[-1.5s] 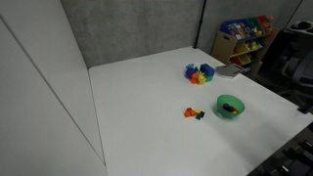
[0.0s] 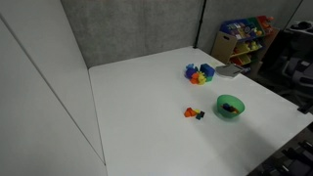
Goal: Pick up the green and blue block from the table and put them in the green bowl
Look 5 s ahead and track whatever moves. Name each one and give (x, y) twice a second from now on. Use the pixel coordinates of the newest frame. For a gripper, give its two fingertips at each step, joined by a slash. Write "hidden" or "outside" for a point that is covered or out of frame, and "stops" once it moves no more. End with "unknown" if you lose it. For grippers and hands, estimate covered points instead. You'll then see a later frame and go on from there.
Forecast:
gripper: (310, 63)/(300, 72) (274, 74)/(265, 81) (246, 85)/(236, 92) (230, 95)/(219, 101) (223, 102)/(212, 108) (221, 103)/(210, 109) (216, 110)/(206, 117) (212, 114)/(204, 121) (208, 113)/(200, 120) (204, 112)/(197, 120) (201, 112)/(197, 117)

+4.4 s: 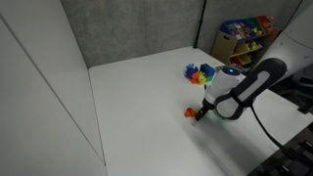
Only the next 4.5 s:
blue block: (199, 117) (198, 115) (201, 110) (208, 100) (217, 93) (229, 96) (230, 105) stops
dark green block: (202, 114) (201, 113) (204, 108) (211, 98) (221, 91) (231, 96) (231, 108) stops
gripper: (205, 112)/(197, 120) (201, 113)/(197, 117) (201, 108)/(197, 113) (207, 99)/(202, 103) (221, 90)/(215, 93) (235, 93)/(229, 96) (238, 92)/(228, 97) (240, 81)/(229, 85) (249, 63)/(237, 67) (265, 52)/(251, 57)

